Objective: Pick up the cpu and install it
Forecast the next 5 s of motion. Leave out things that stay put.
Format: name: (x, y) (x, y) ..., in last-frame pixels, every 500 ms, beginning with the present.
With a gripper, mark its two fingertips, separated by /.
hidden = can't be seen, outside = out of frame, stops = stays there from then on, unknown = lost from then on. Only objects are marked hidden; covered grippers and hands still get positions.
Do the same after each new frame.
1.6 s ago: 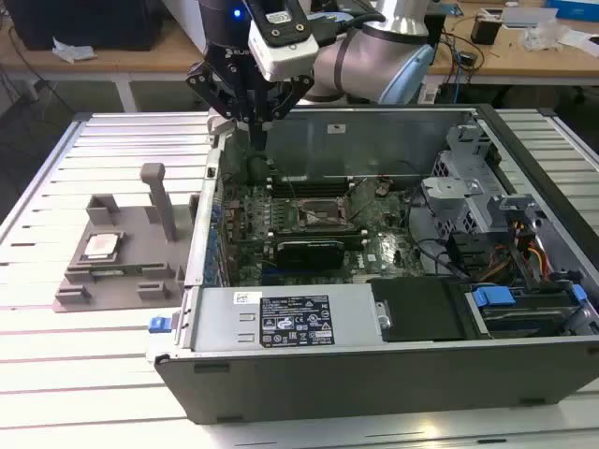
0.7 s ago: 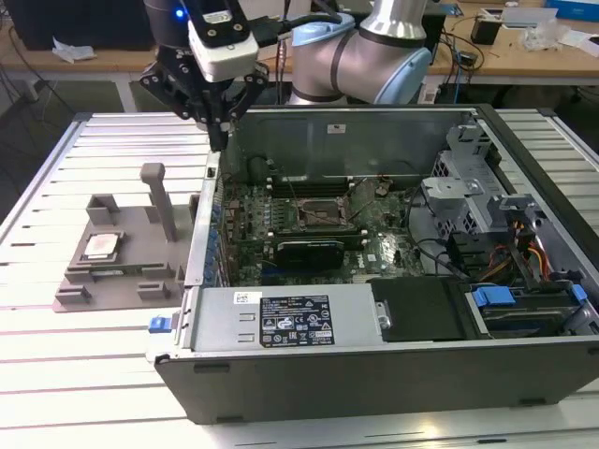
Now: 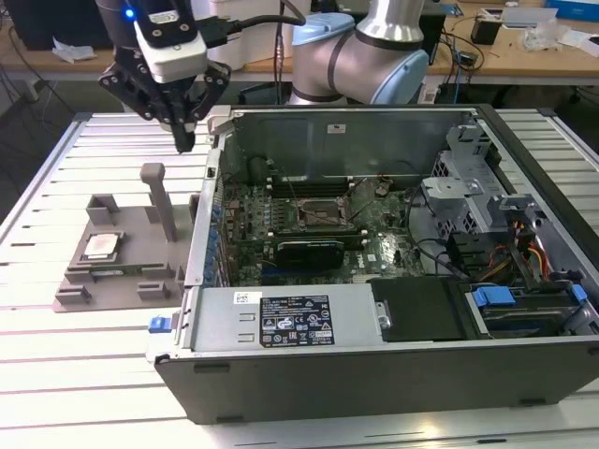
gripper: (191, 148)/(191, 148) (175, 148)/(175, 148) (163, 148)/(162, 148) (150, 148)/(149, 148) (136, 149)/(135, 149) (124, 149)/(124, 149) (112, 149)/(112, 149) (98, 149)/(98, 149) (88, 150)/(87, 150) (75, 150)/(75, 150) (67, 150)/(66, 150)

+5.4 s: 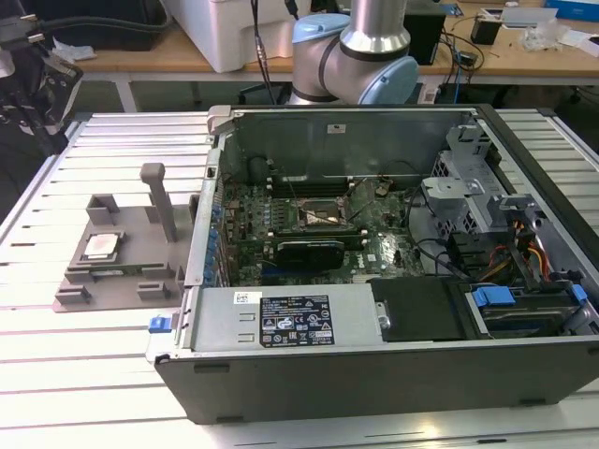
gripper: (59, 150)/(58, 150) (45, 150)/(45, 150) (34, 150)/(34, 150) (26, 151)/(26, 151) (20, 151)/(19, 151) (13, 151)/(12, 151) (6, 151)/(5, 151) outside outside outside outside

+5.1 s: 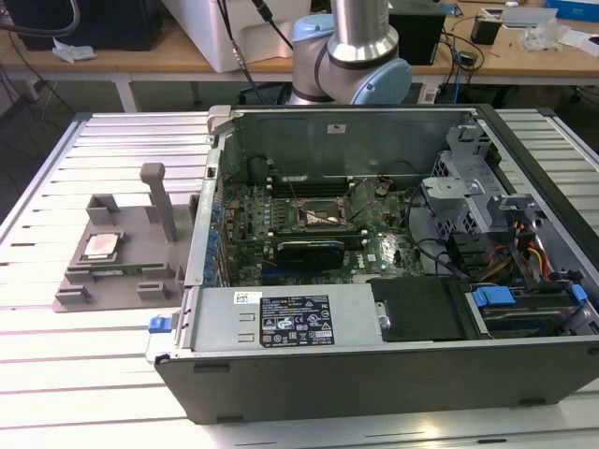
gripper: outside outside outside outside outside outside outside (7, 158)/outside (16, 163)/outside (20, 165)/outside (23, 168)/outside

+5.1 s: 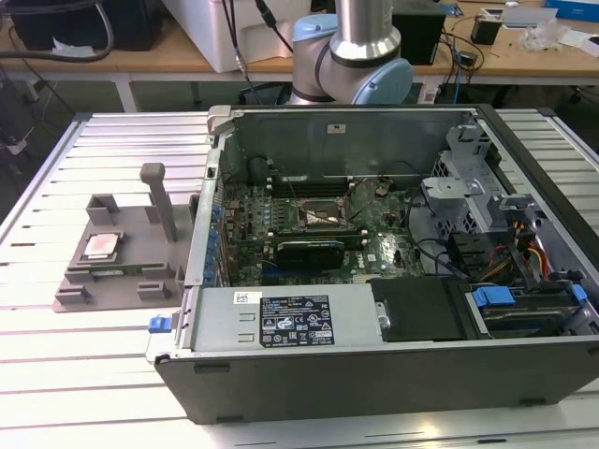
gripper: (23, 169)/outside (25, 171)/outside (28, 174)/outside (29, 176)/outside (32, 179)/outside (33, 181)/outside (35, 183)/outside (36, 186)/outside (38, 188)/outside (39, 190)/outside (41, 192)/outside

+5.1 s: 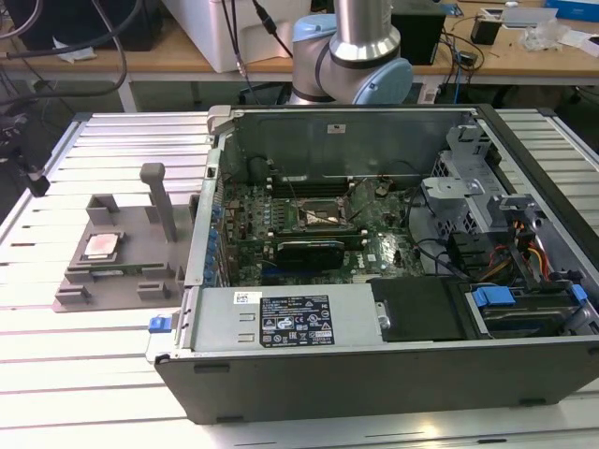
gripper: (41, 193)/outside (42, 195)/outside (43, 196)/outside (45, 198)/outside (46, 201)/outside (48, 203)/outside (50, 206)/(1, 205) (51, 208)/(3, 208) (53, 211)/(6, 211) (55, 214)/(8, 214) (57, 217)/(10, 217)

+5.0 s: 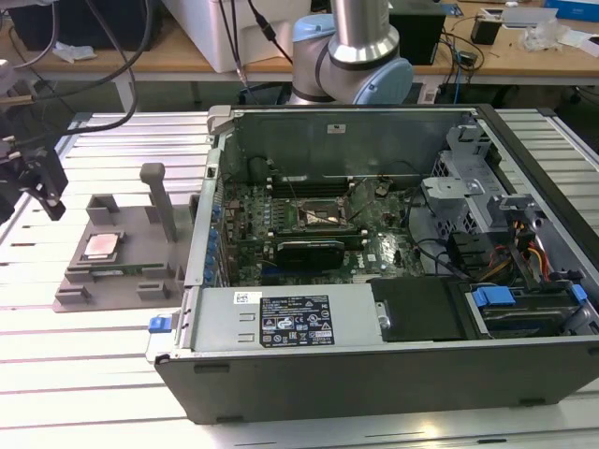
gripper: (57, 217)/(10, 217) (59, 220)/(13, 220) (61, 223)/(15, 223) (63, 225)/(17, 225) (65, 227)/(19, 227) (66, 229)/(21, 229) (69, 231)/(23, 231) (71, 234)/(26, 233) (78, 240)/(34, 240) (94, 244)/(50, 246) (103, 245)/(59, 249)

